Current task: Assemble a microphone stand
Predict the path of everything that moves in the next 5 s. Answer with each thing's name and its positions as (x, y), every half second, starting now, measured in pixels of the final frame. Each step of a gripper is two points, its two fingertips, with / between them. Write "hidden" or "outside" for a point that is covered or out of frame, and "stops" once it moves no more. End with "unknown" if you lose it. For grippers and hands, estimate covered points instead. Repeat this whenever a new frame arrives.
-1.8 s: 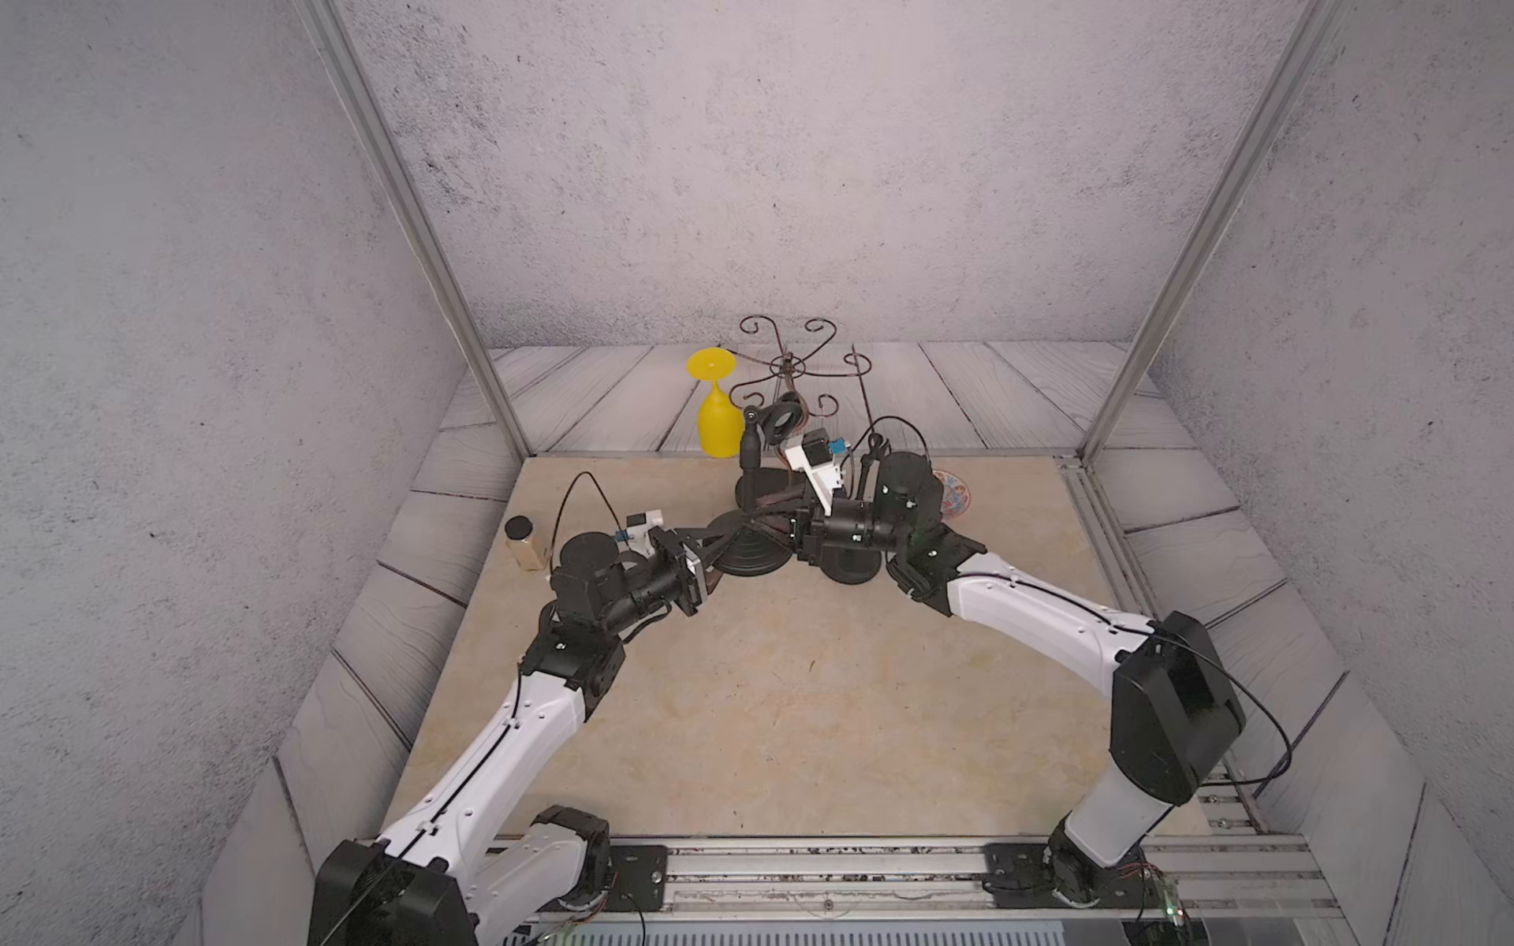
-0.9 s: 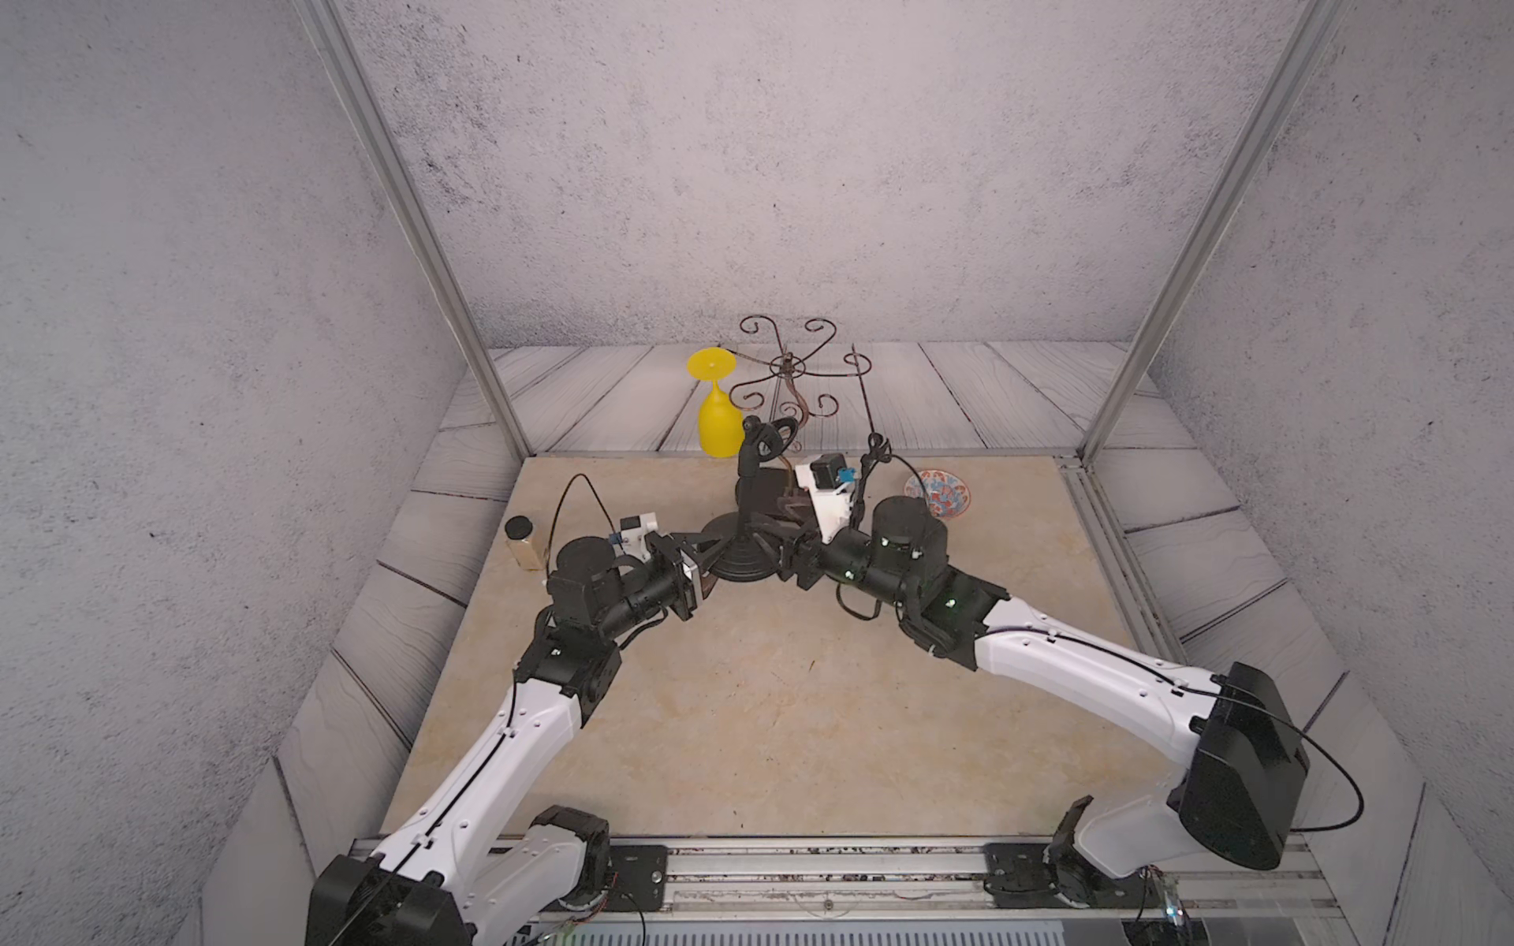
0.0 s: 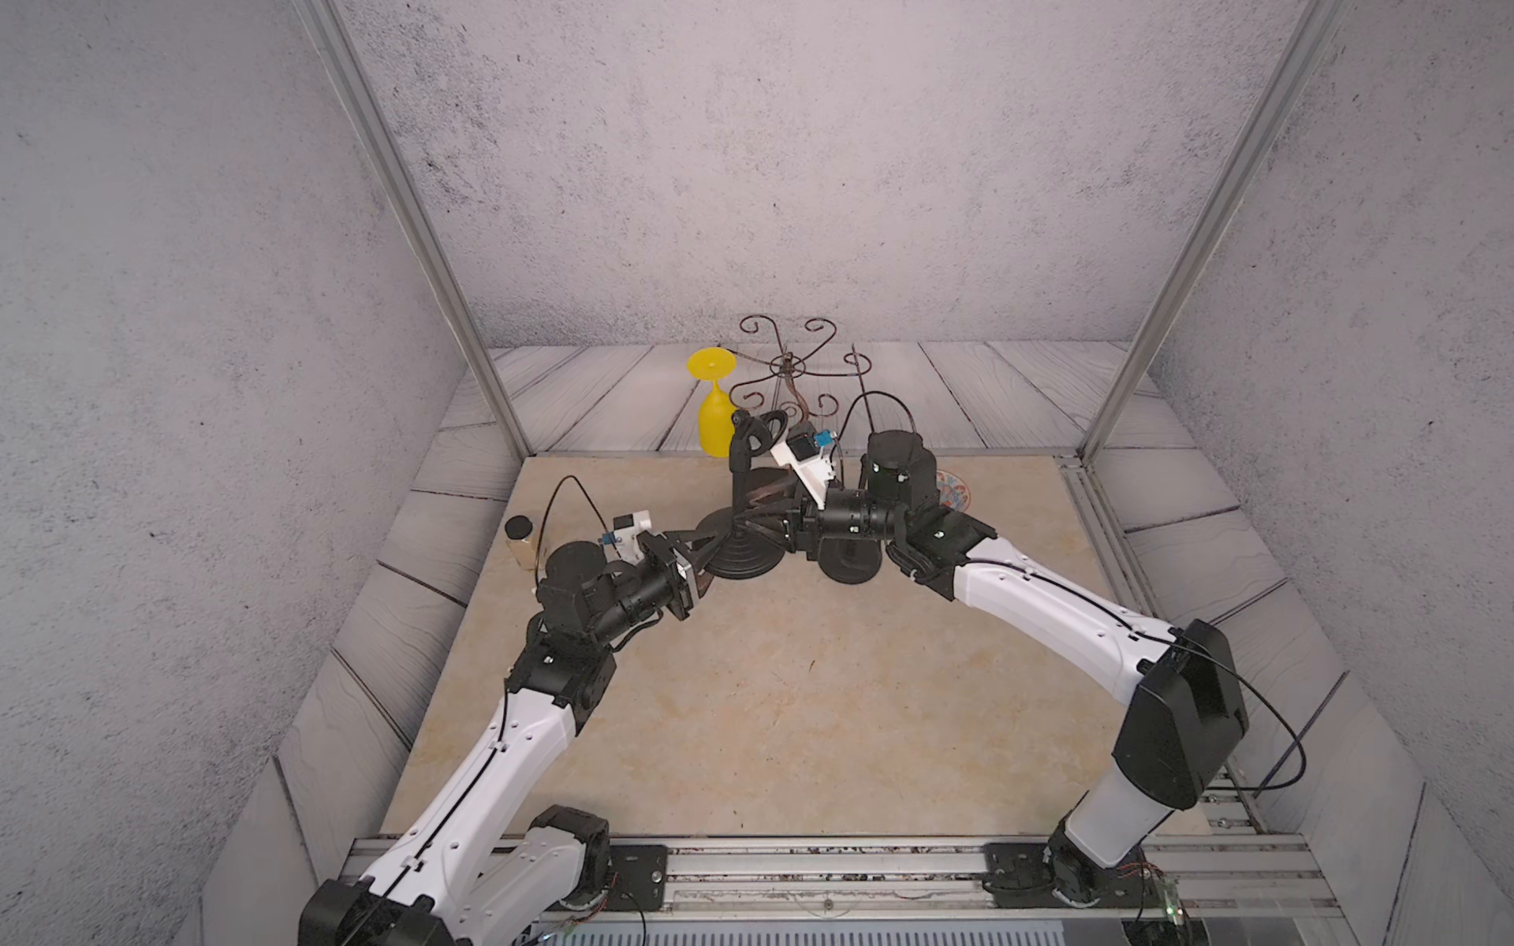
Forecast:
robot's right gripper: (736, 517)/(741, 502) (723, 516)/(727, 510) (719, 520)/(732, 518) (731, 548)/(758, 515) (729, 551)/(737, 521) (716, 534)/(719, 528) (707, 533)/(731, 528) (740, 534)/(767, 503) (734, 531)/(741, 505) (721, 523)/(722, 518) (716, 522)/(726, 521)

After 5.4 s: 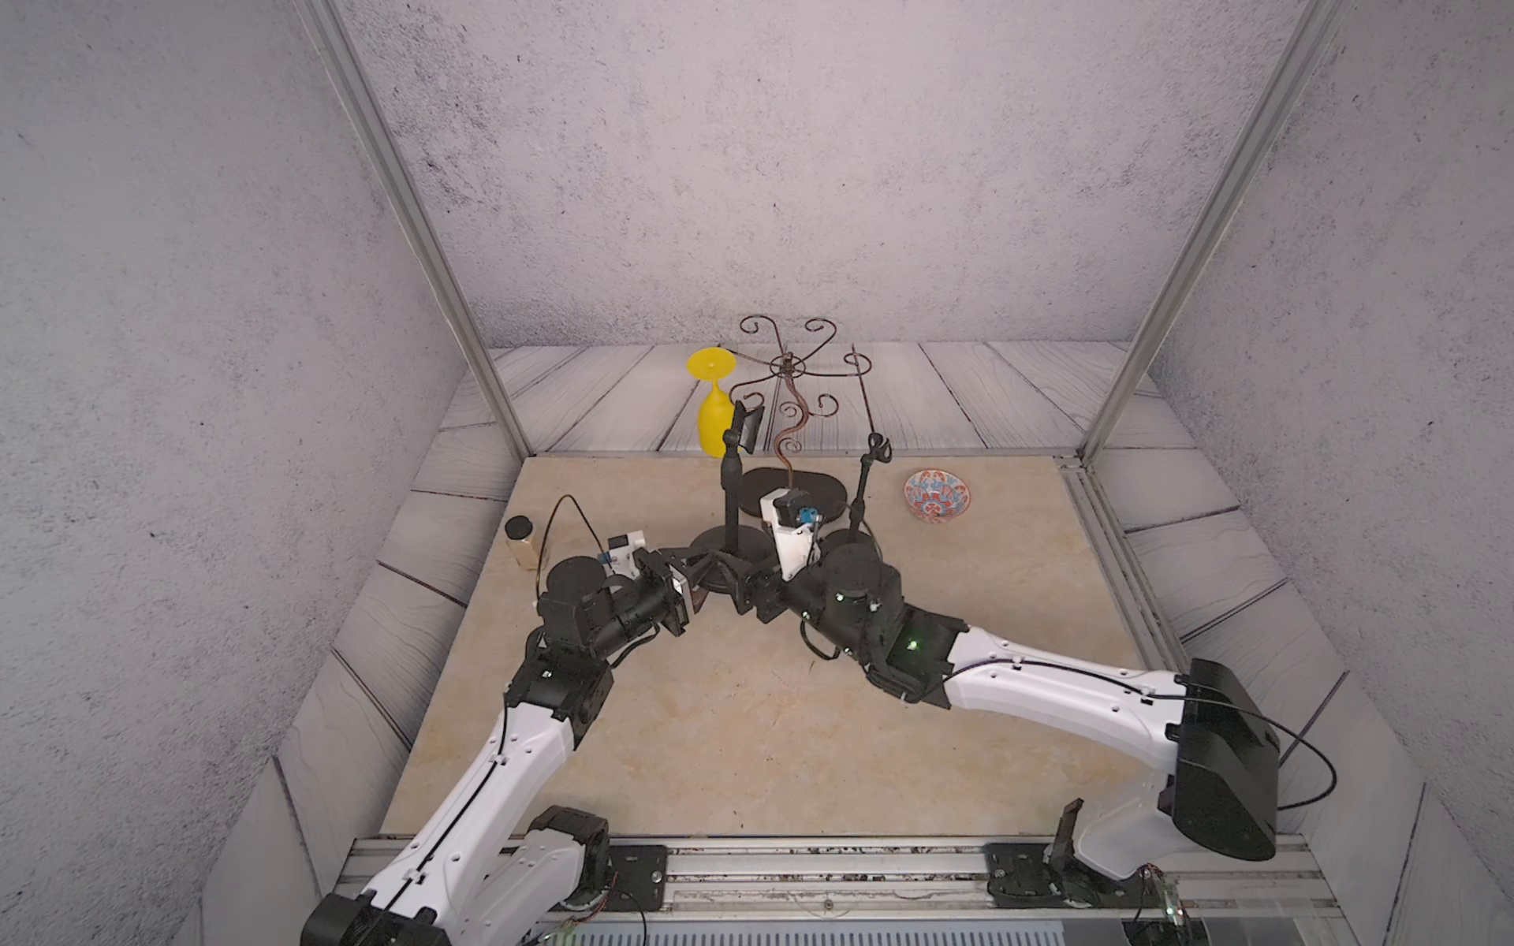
robot's right gripper: (716, 550)/(762, 524) (741, 538)/(752, 505) (728, 547)/(732, 528) (717, 540)/(720, 534) (707, 535)/(729, 530) (759, 540)/(780, 513) (730, 539)/(736, 516) (721, 534)/(722, 529) (712, 534)/(721, 532) (737, 538)/(771, 518) (727, 539)/(735, 510)

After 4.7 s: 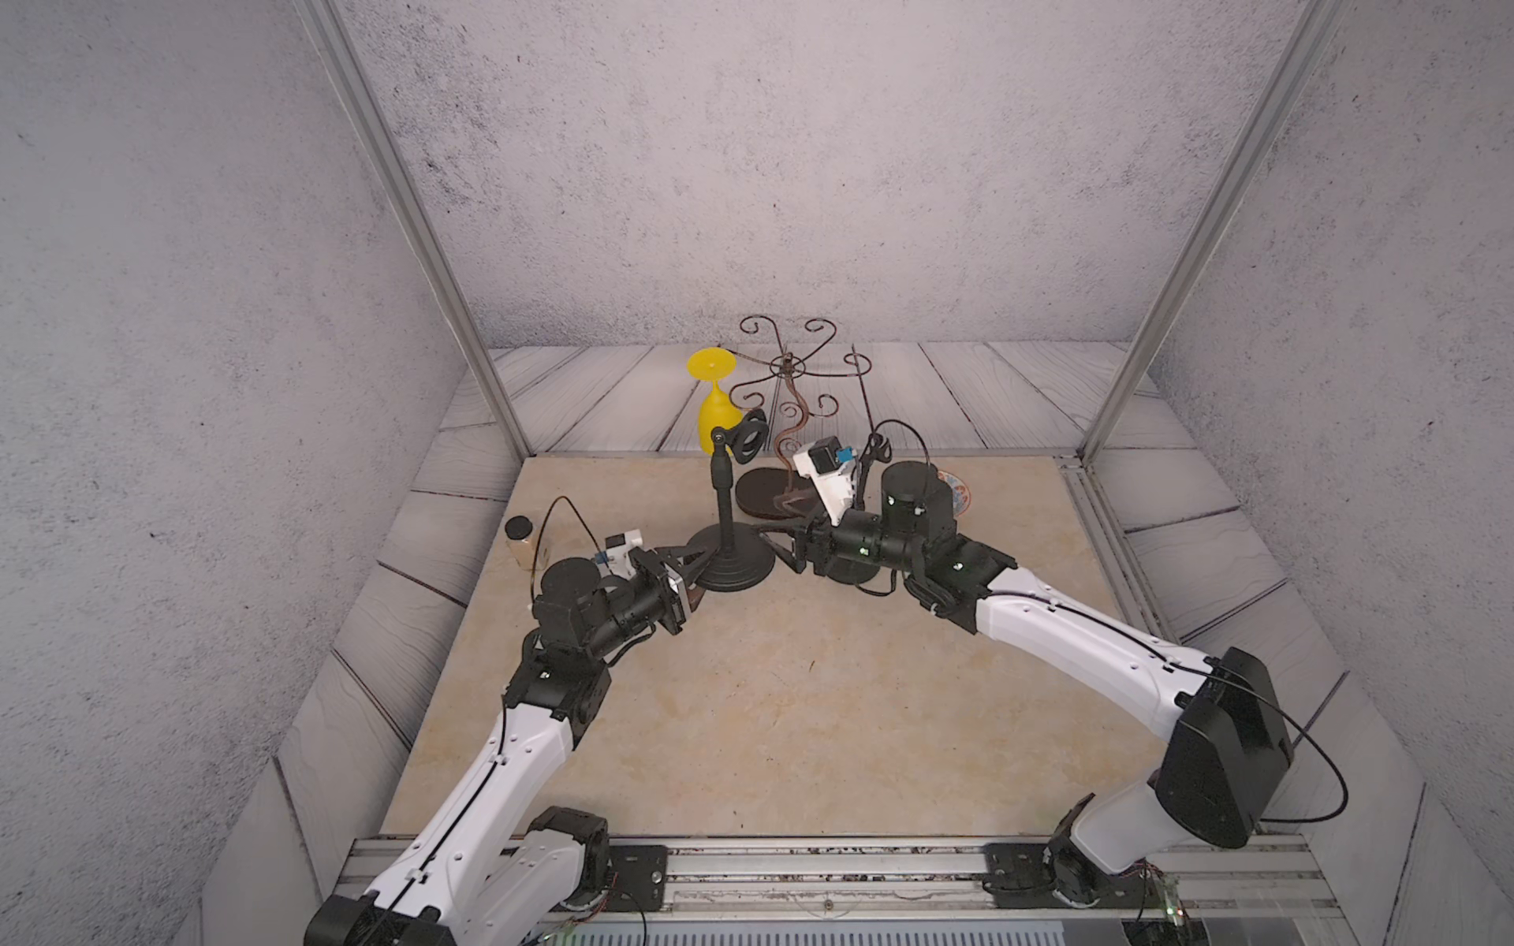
robot's right gripper: (749, 531)/(771, 505) (720, 539)/(725, 519) (714, 540)/(718, 534) (712, 536)/(747, 531) (767, 519)/(800, 496) (736, 539)/(747, 510) (724, 537)/(728, 518) (713, 539)/(715, 534) (704, 538)/(723, 534) (747, 548)/(767, 524) (721, 541)/(727, 517)

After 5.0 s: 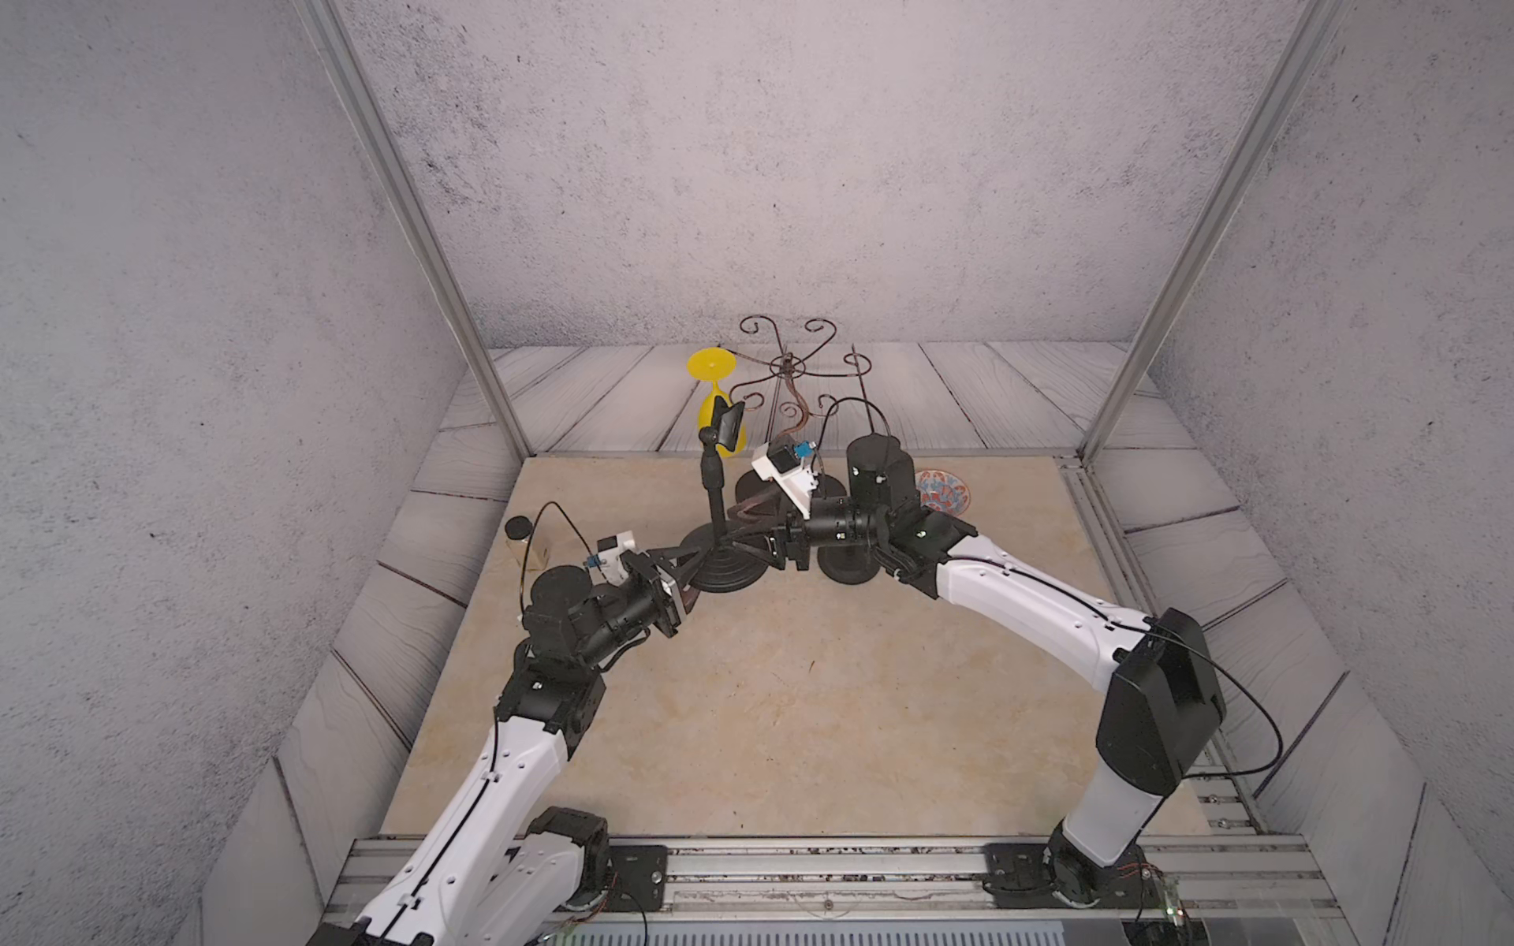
robot's right gripper: (721, 541)/(727, 517) (711, 535)/(713, 529) (711, 537)/(720, 535) (740, 544)/(779, 506) (720, 549)/(727, 515) (712, 538)/(714, 532) (714, 537)/(723, 534) (724, 560)/(759, 518) (716, 533)/(724, 503) (703, 530)/(706, 523) (695, 527)/(725, 520)

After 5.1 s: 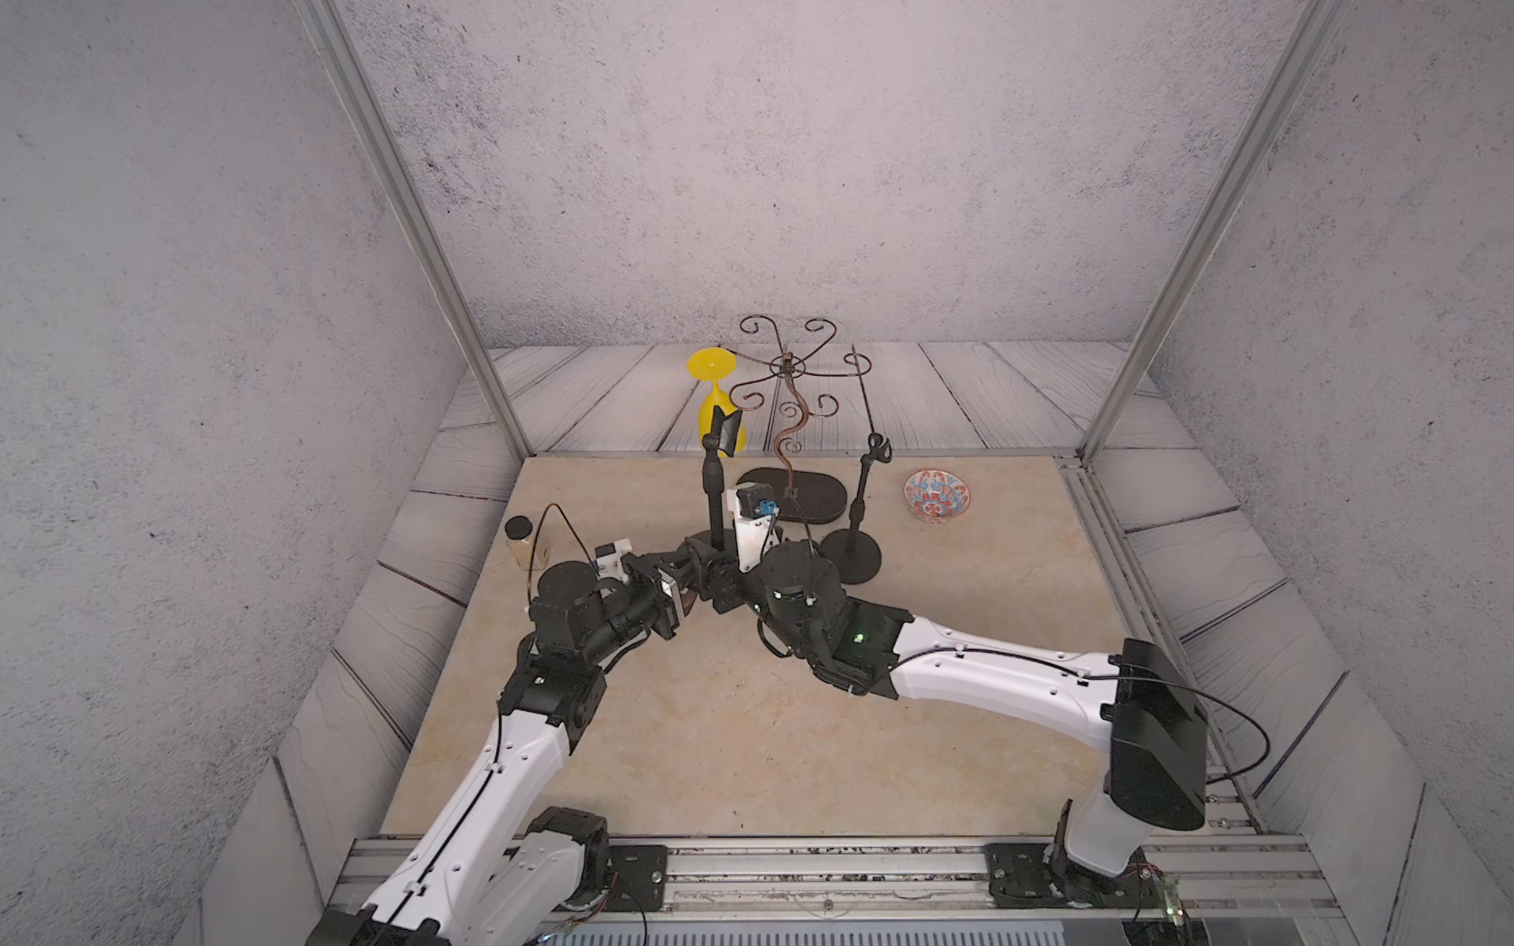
robot's right gripper: (690, 538)/(732, 523) (731, 534)/(752, 502) (710, 539)/(712, 525) (708, 542)/(715, 539) (710, 557)/(771, 526) (724, 546)/(752, 496) (704, 525)/(711, 511) (703, 525)/(712, 522) (690, 548)/(740, 524) (730, 543)/(743, 507) (707, 545)/(710, 530)

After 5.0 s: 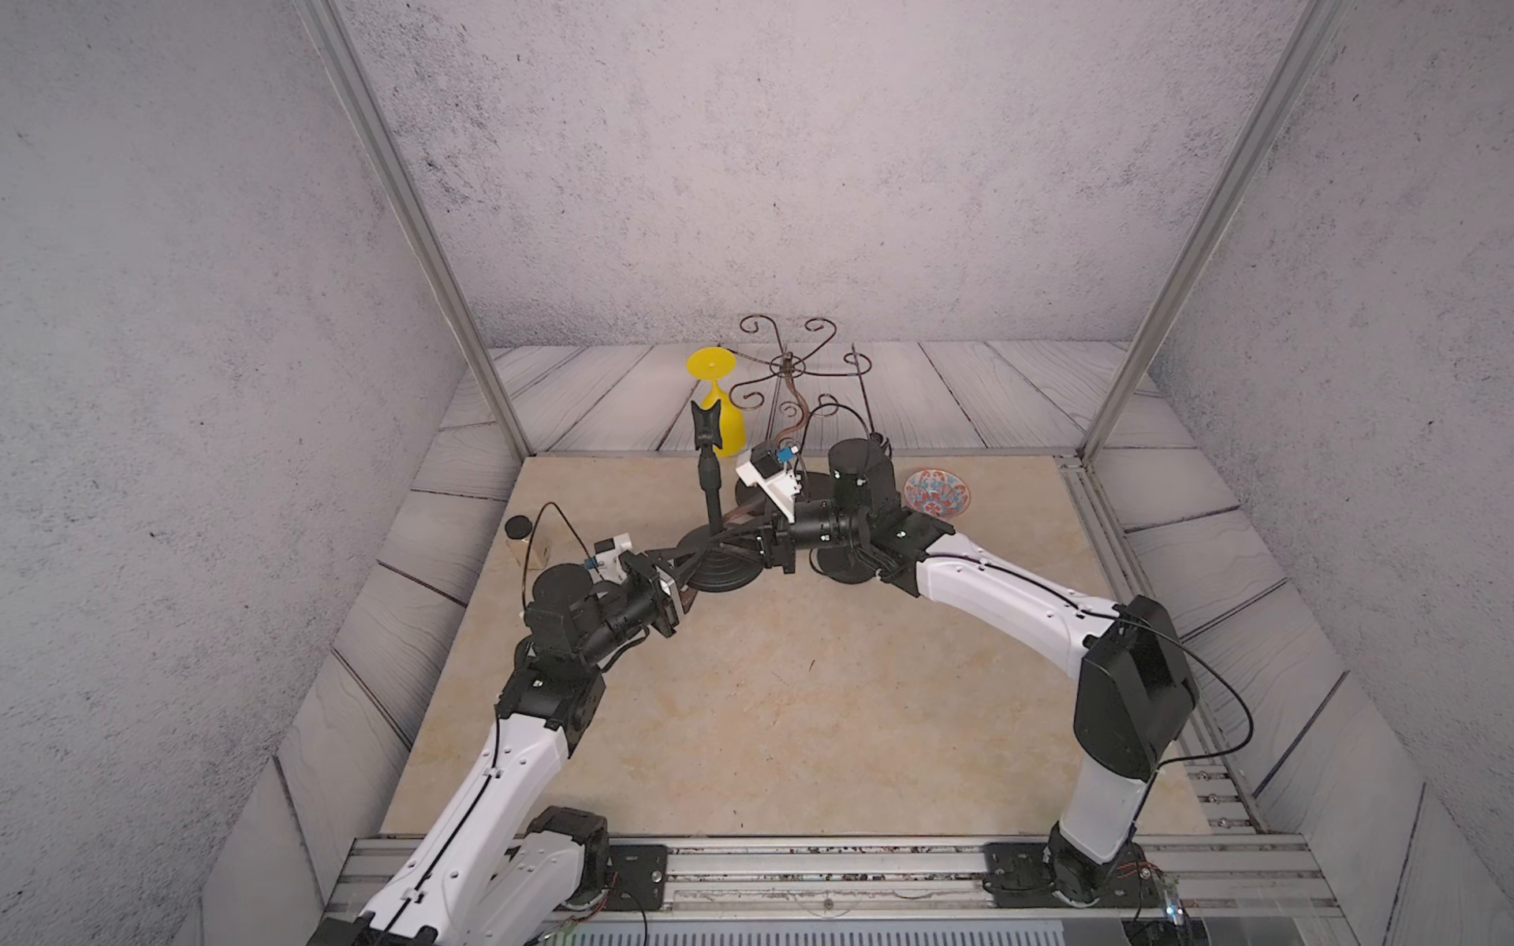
round black stand base: (719, 558) (718, 558) (717, 558) (719, 558) (717, 556) (716, 559) (715, 564) (724, 590) (736, 622) (745, 649) (748, 662)
black pole with microphone clip: (710, 475) (712, 476) (714, 477) (714, 475) (711, 474) (712, 477) (716, 484) (722, 515) (729, 552) (737, 586) (743, 603)
robot's left gripper: (709, 556)/(706, 546) (699, 560)/(697, 550) (706, 558)/(704, 549) (707, 555)/(705, 546) (707, 555)/(705, 546) (705, 561)/(703, 551) (706, 565)/(705, 556) (707, 563)/(705, 553) (706, 605)/(704, 568) (677, 699)/(691, 661) (676, 655)/(703, 636)
robot's right gripper: (707, 545)/(710, 530) (697, 538)/(705, 534) (711, 552)/(752, 533) (732, 529)/(740, 499) (708, 539)/(708, 525) (702, 539)/(706, 534) (708, 537)/(725, 533) (709, 530)/(741, 507) (709, 542)/(715, 537) (731, 614)/(736, 608) (742, 631)/(747, 625)

